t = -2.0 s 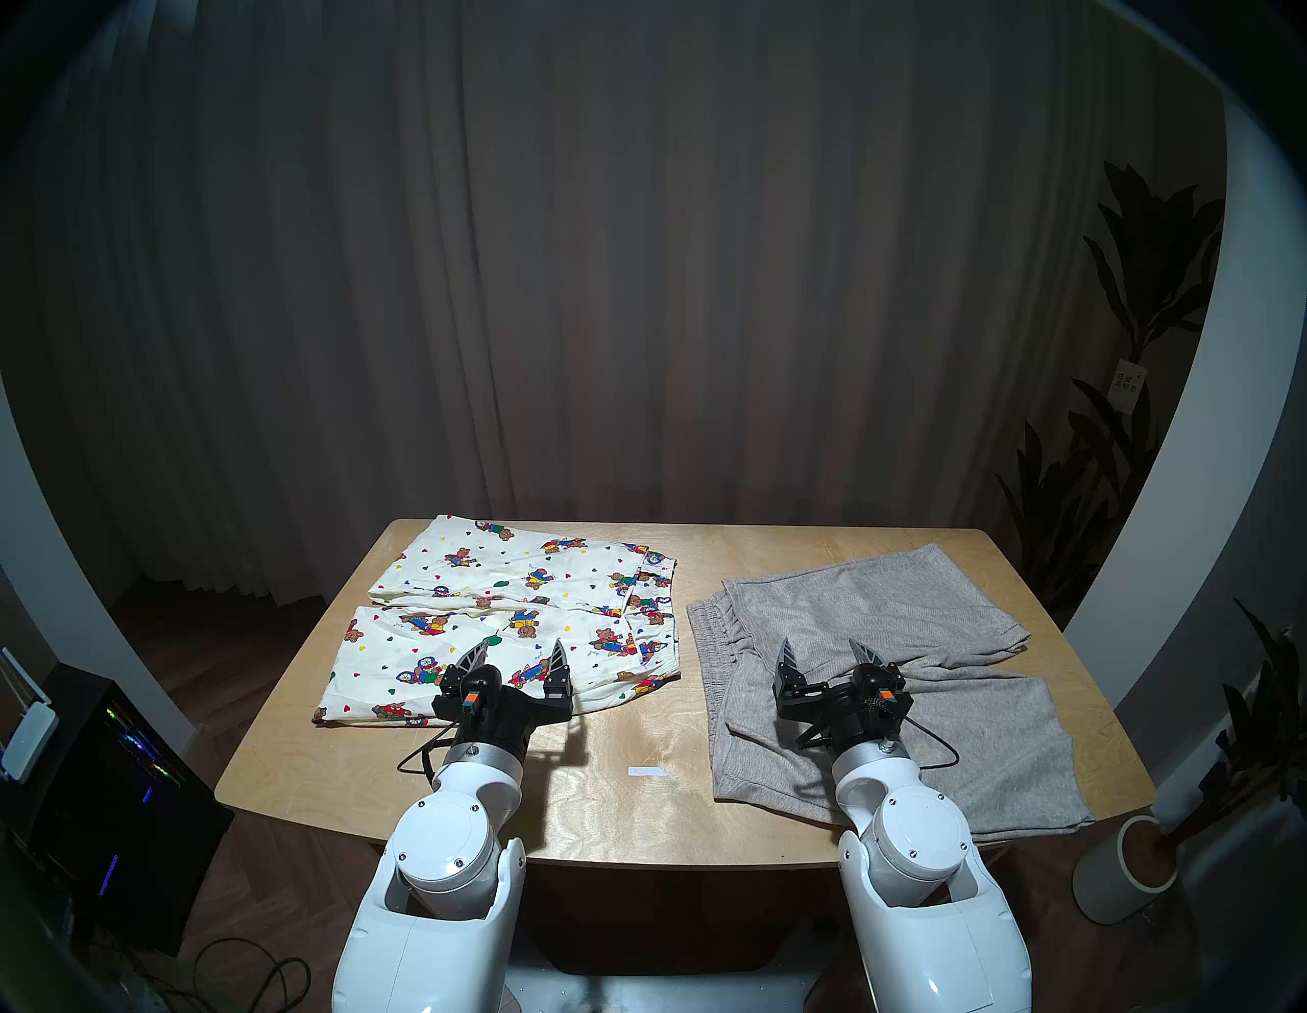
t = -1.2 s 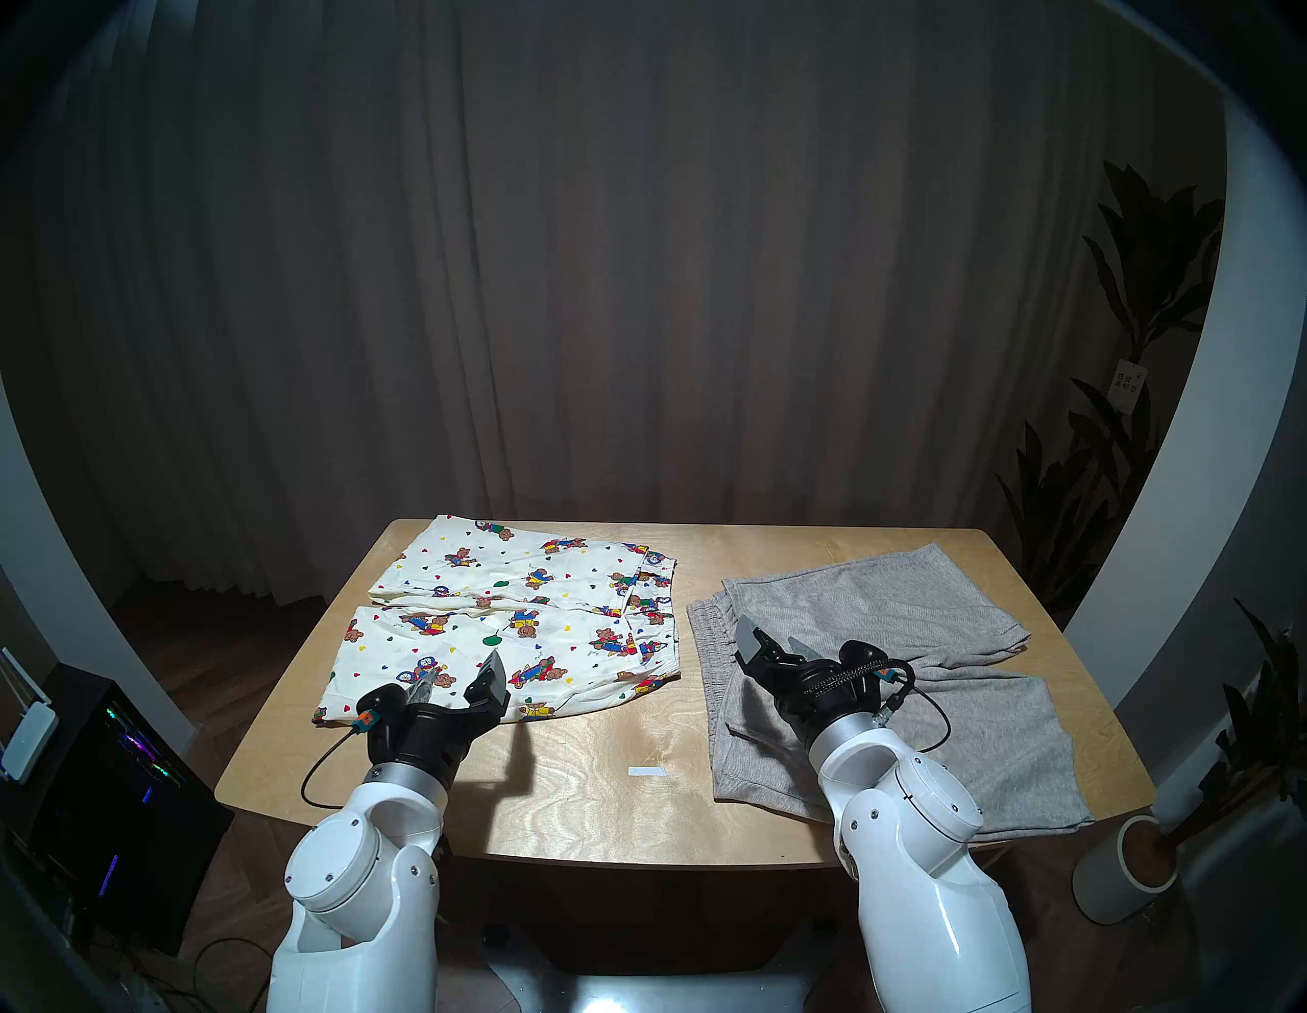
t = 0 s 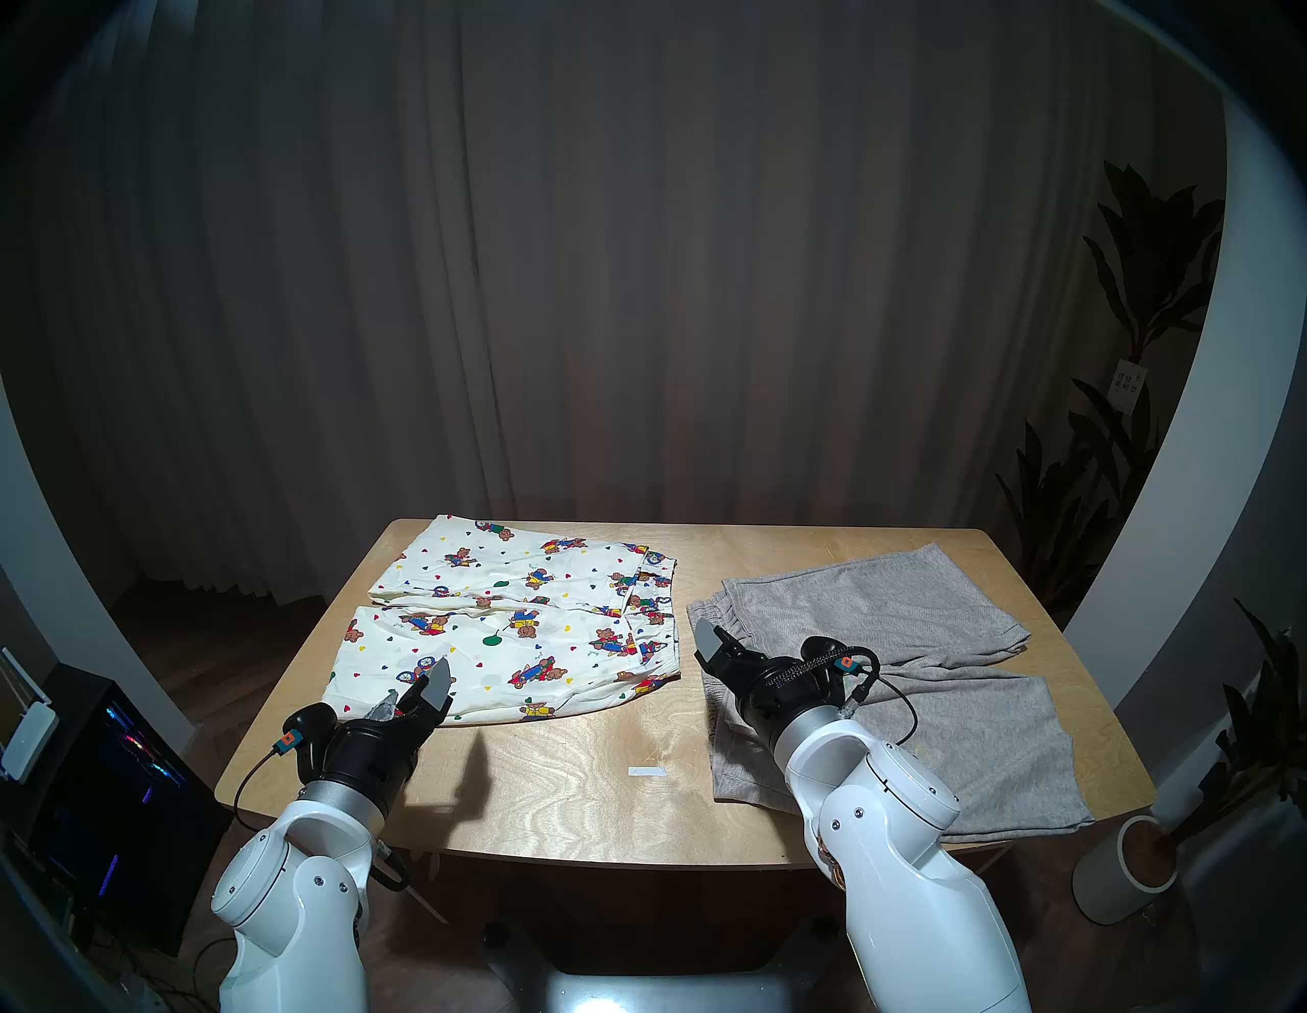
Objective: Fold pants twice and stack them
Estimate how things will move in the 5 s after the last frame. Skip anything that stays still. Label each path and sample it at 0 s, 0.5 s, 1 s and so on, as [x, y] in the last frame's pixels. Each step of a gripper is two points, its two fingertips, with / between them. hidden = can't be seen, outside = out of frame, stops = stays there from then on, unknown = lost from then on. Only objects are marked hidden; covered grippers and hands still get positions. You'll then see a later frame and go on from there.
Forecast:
robot's left gripper: [398, 694]/[442, 664] [398, 729]/[423, 685] [421, 716]/[438, 670] [383, 735]/[411, 689] [376, 726]/[402, 677] [372, 741]/[399, 690] [385, 745]/[411, 693] [389, 739]/[415, 687] [386, 730]/[415, 675] [392, 727]/[423, 672] [395, 739]/[428, 685]
robot's right gripper: [744, 646]/[700, 621] [726, 660]/[693, 624] [699, 670]/[681, 619] [663, 670]/[658, 606] [645, 694]/[645, 624] [631, 713]/[634, 645] stops

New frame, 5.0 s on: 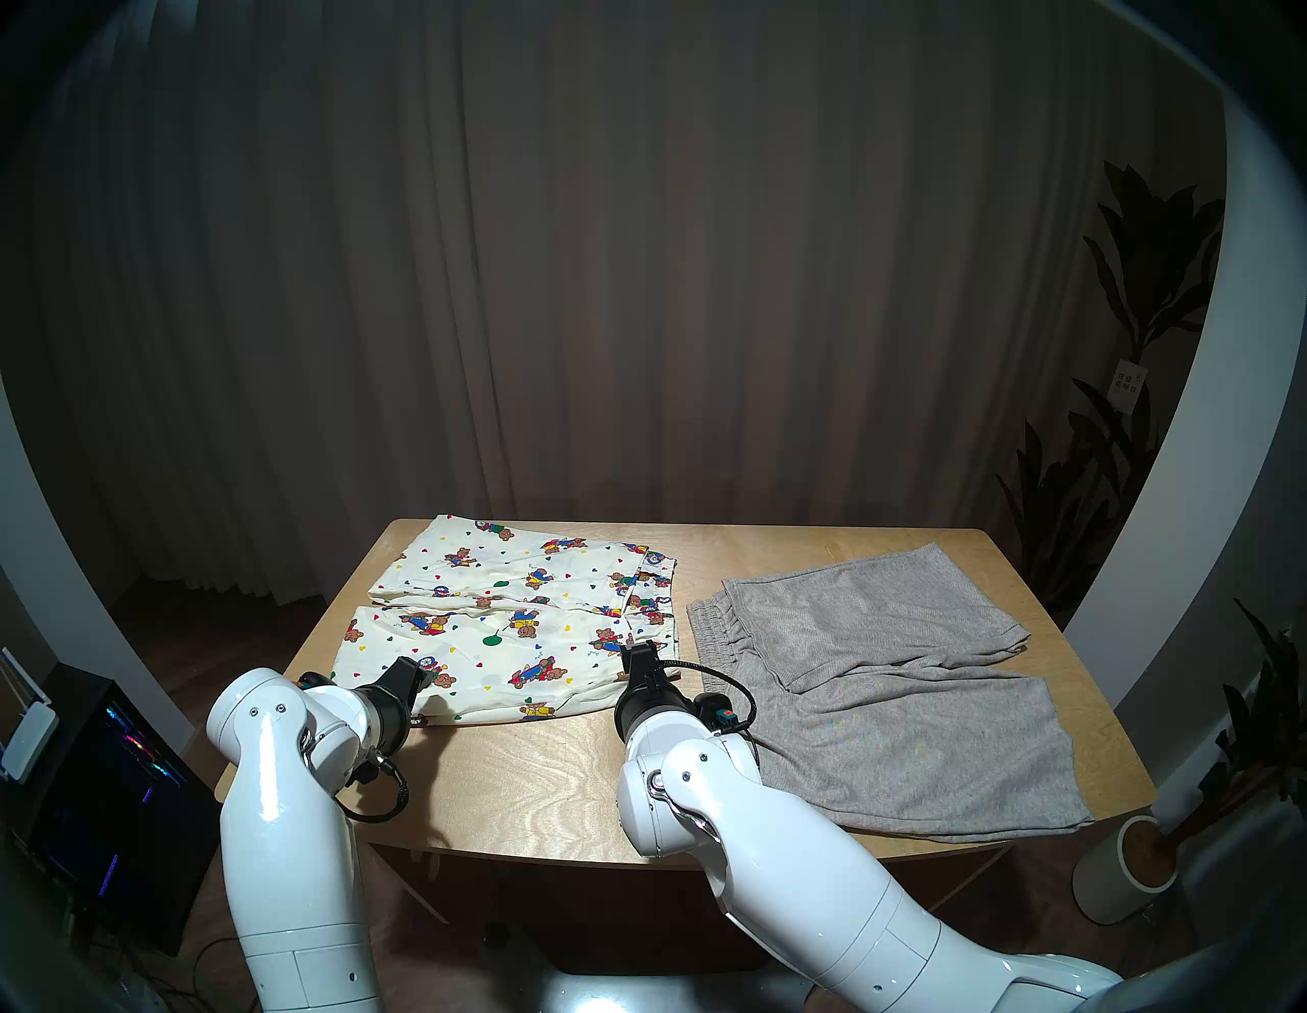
cream cartoon-print shorts: [511, 621] [511, 621] [511, 621] [511, 621] [511, 621] [511, 621] [512, 621] [513, 629] [511, 639] [509, 648] [507, 655]
robot's left gripper: [395, 739]/[428, 685] [405, 723]/[437, 669] [394, 721]/[426, 668] [386, 728]/[417, 674] [379, 730]/[409, 678] [381, 722]/[403, 683] [399, 700]/[400, 698] [409, 716]/[410, 714] [390, 747]/[391, 745] [380, 757]/[381, 755] [364, 765]/[365, 763]
robot's right gripper: [637, 709]/[629, 652] [630, 700]/[623, 642] [623, 692]/[616, 636] [619, 688]/[612, 634] [617, 690]/[611, 640] [616, 679]/[613, 660] [624, 680]/[624, 679] [636, 690]/[636, 689] [635, 703]/[634, 701] [631, 717]/[631, 715] [626, 723]/[626, 721]

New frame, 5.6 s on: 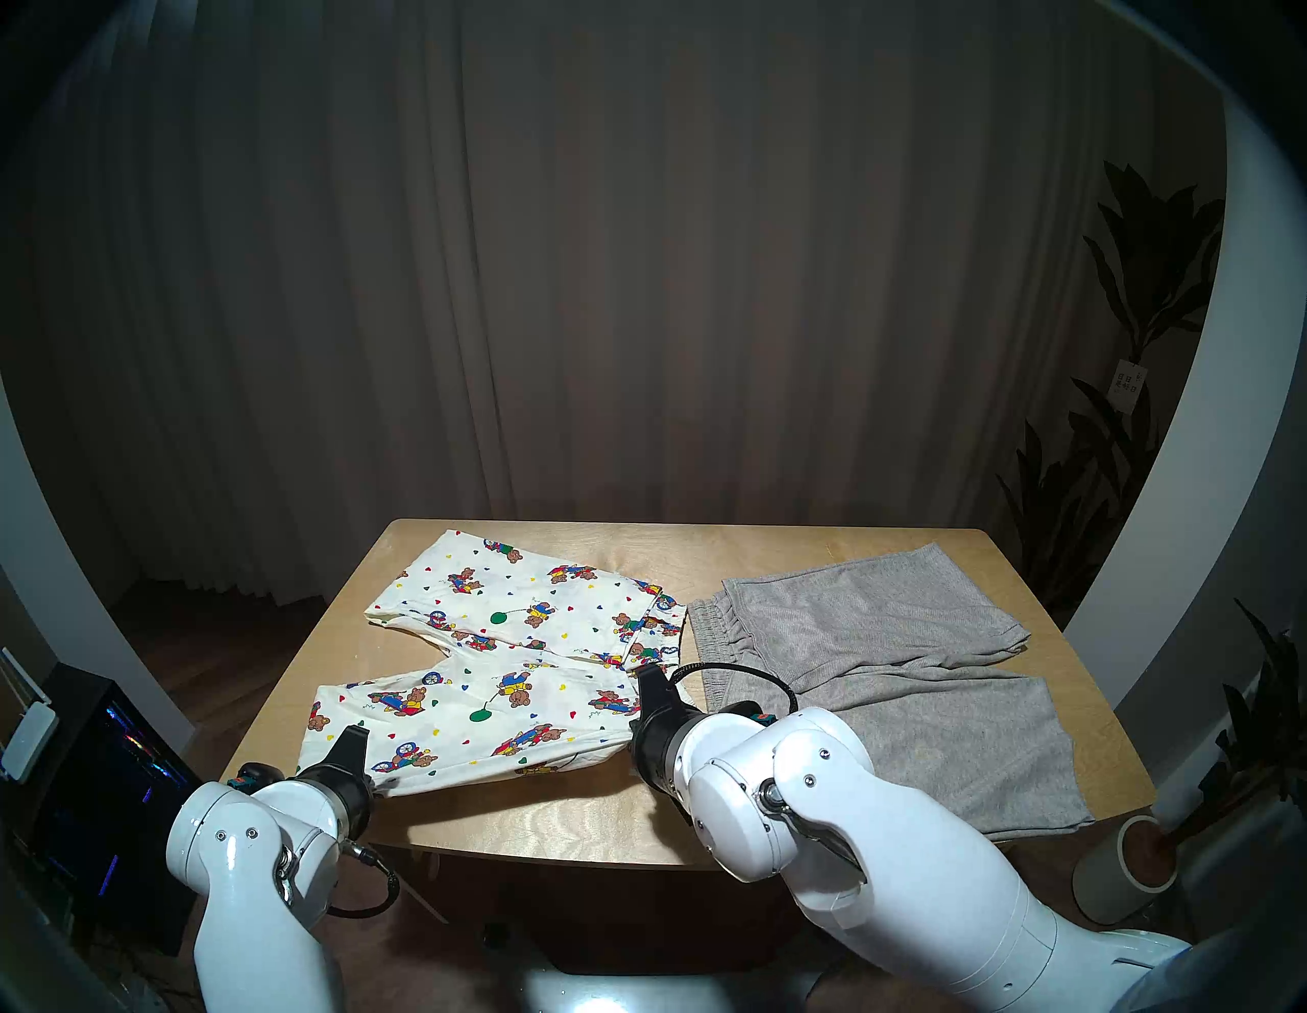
cream cartoon-print shorts: [504, 664] [502, 668] [500, 672] [504, 658] [509, 643] [512, 637] [517, 631] [522, 625] [524, 621] stops
robot's left gripper: [362, 781]/[363, 779] [354, 782]/[354, 780] [344, 786]/[345, 784] [356, 726]/[357, 724] [379, 665]/[380, 663] [379, 623]/[380, 621] [386, 596]/[387, 595] [401, 571]/[402, 570] [421, 558]/[422, 557] [431, 543]/[433, 542] [443, 537]/[444, 536]
robot's right gripper: [632, 729]/[632, 727] [640, 743]/[639, 741] [639, 746]/[638, 744] [638, 705]/[637, 703] [644, 671]/[643, 669] [632, 649]/[631, 647] [624, 625]/[624, 623] [629, 607]/[629, 605] [640, 600]/[640, 598] [644, 593]/[644, 591] [648, 592]/[648, 590]

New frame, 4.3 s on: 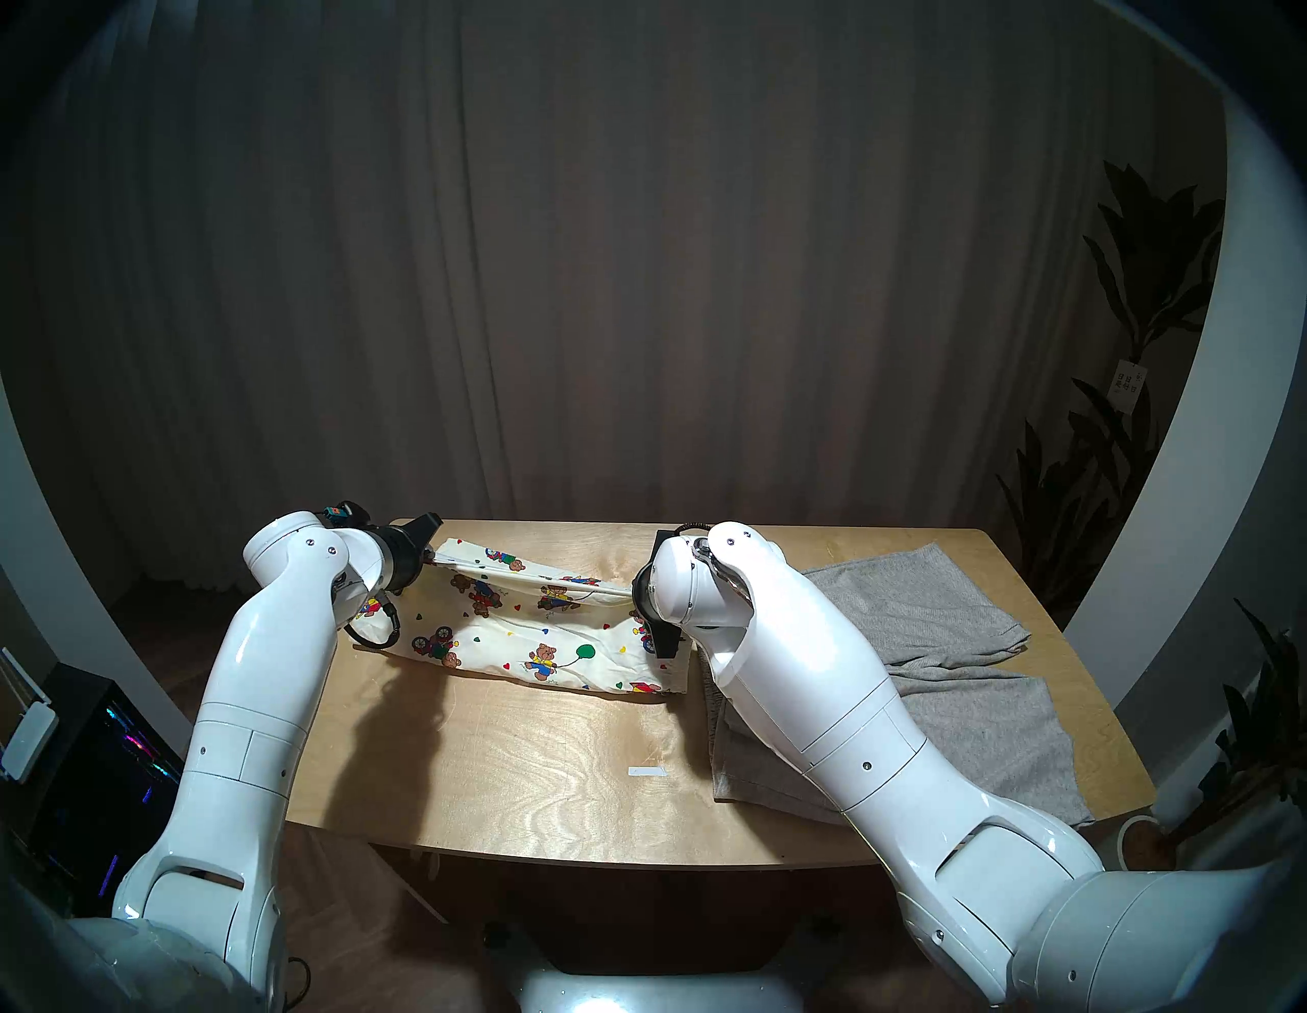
robot's left gripper: [428, 548]/[429, 547] [438, 539]/[439, 538] [452, 538]/[453, 537] [464, 545]/[465, 544] [469, 543]/[470, 542] [459, 539]/[471, 530] [454, 537]/[478, 520] [454, 531]/[490, 507] [455, 522]/[496, 497] [452, 525]/[494, 501] [447, 531]/[490, 508]
robot's right gripper: [643, 597]/[643, 595] [646, 591]/[646, 589] [652, 596]/[652, 594] [657, 605]/[657, 604] [658, 603]/[659, 601] [654, 617]/[662, 565] [653, 609]/[662, 557] [654, 601]/[665, 549] stops

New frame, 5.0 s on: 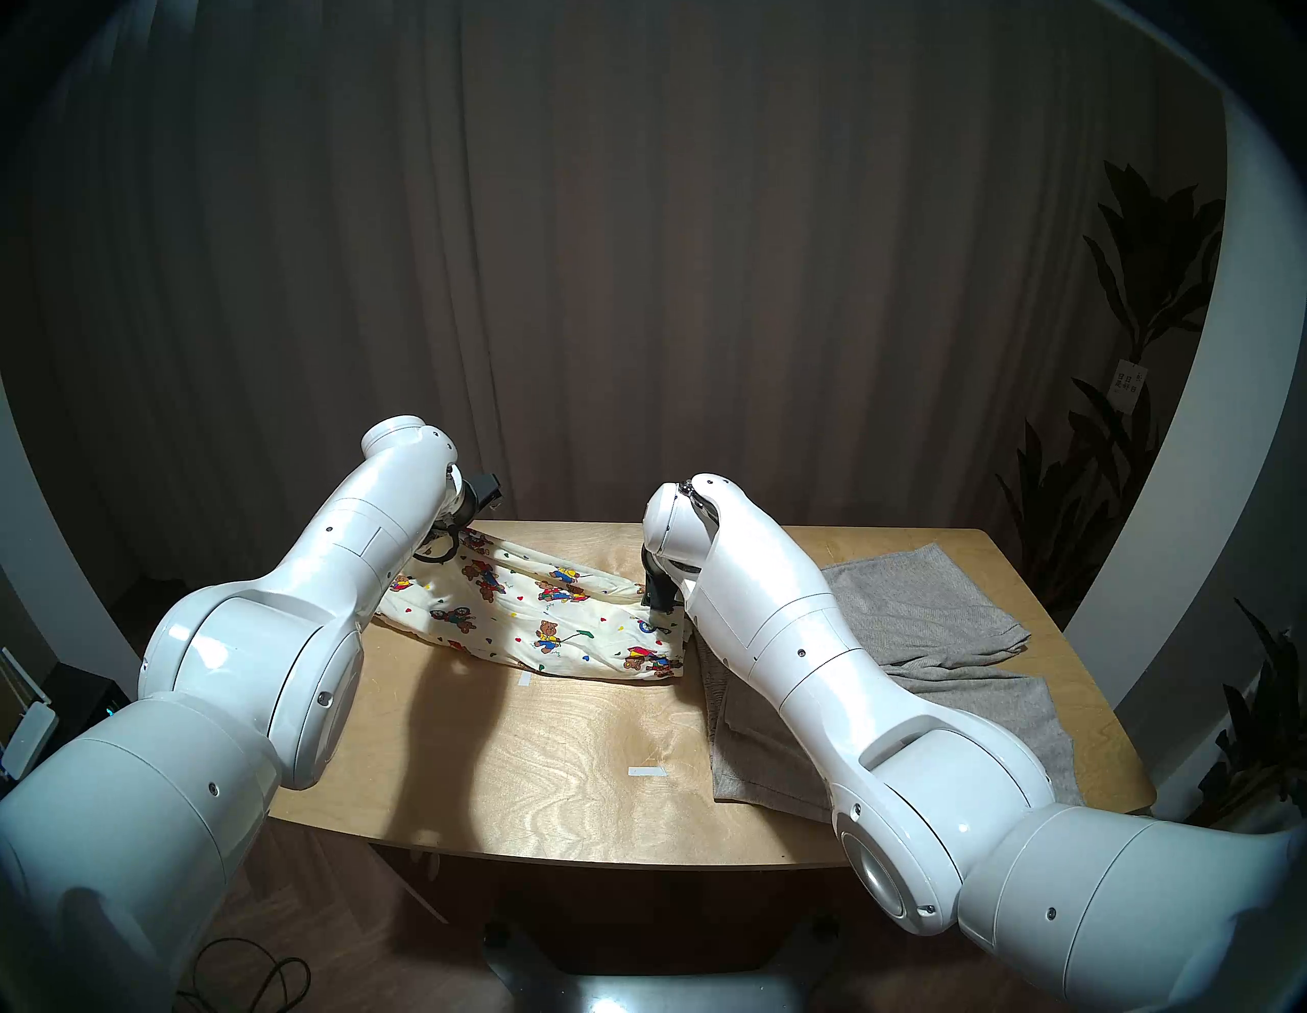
robot's left gripper: [447, 531]/[490, 508] [446, 523]/[490, 501] [450, 527]/[496, 508] [449, 518]/[497, 504] [419, 475]/[468, 460] [394, 461]/[440, 442] [409, 484]/[450, 463] [407, 513]/[445, 491] [397, 518]/[428, 490] [384, 554]/[410, 524] [387, 551]/[407, 521]
robot's right gripper: [650, 589]/[664, 539] [653, 576]/[671, 528] [659, 573]/[680, 527] [659, 570]/[682, 526] [640, 537]/[661, 491] [622, 499]/[628, 445] [635, 512]/[635, 458] [645, 520]/[650, 465] [647, 532]/[656, 476] [654, 548]/[666, 490] [665, 566]/[679, 508]

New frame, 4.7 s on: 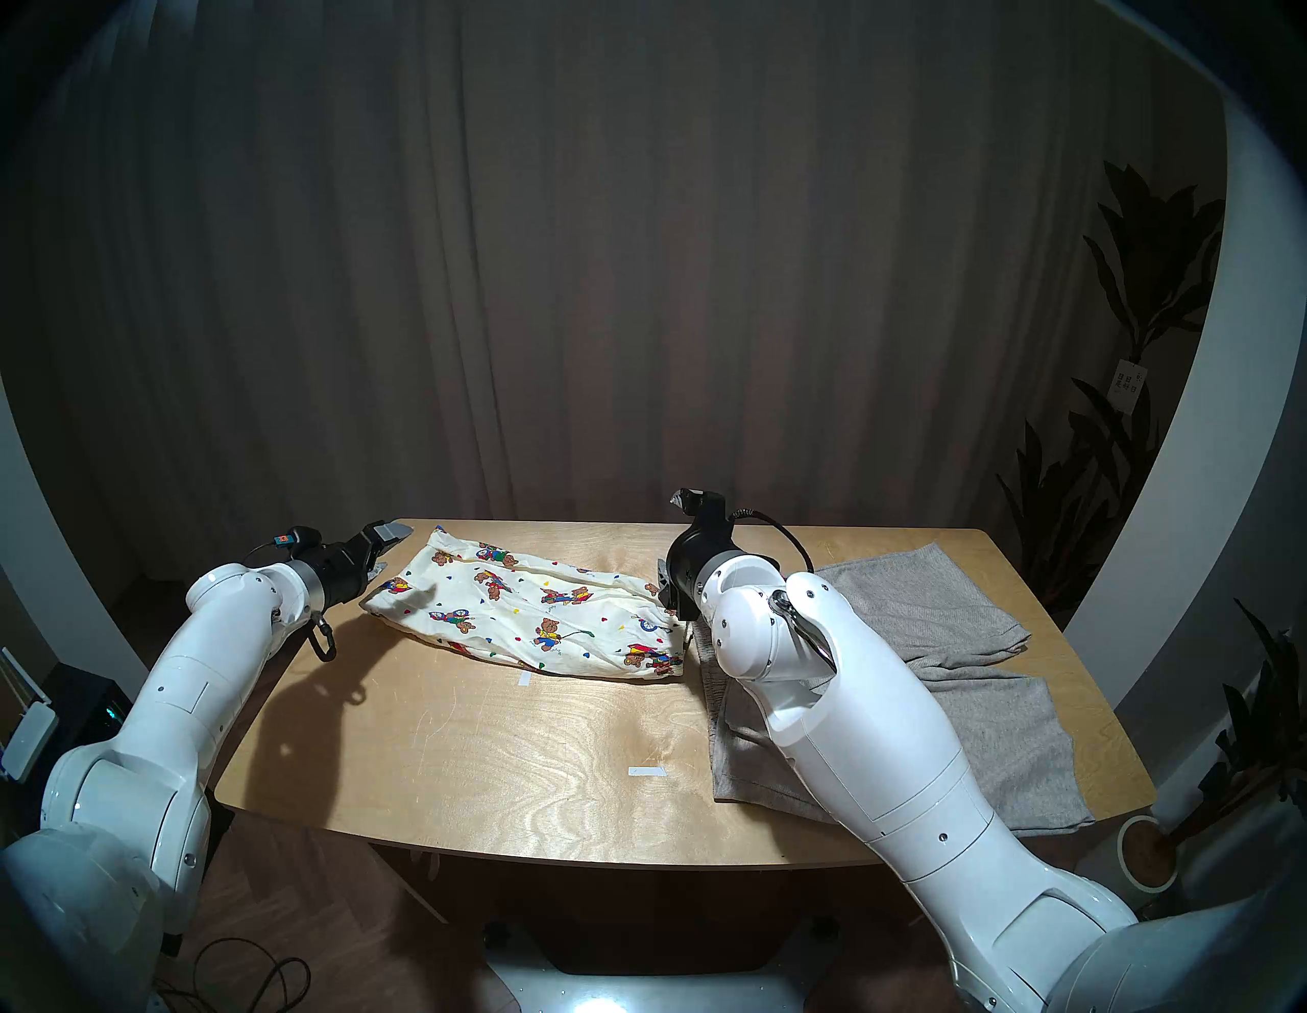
robot's left gripper: [387, 562]/[410, 531] [381, 550]/[399, 520] [372, 567]/[390, 536] [367, 583]/[388, 549] [342, 610]/[364, 568] [337, 641]/[364, 597] [336, 632]/[359, 589] [346, 634]/[370, 594] [355, 623]/[379, 584] [373, 610]/[398, 574] [388, 603]/[413, 568]
robot's right gripper: [659, 558]/[673, 500] [667, 570]/[682, 512] [669, 575]/[685, 516] [672, 571]/[689, 511] [677, 566]/[693, 505] [677, 577]/[690, 519] [678, 568]/[691, 509] stops

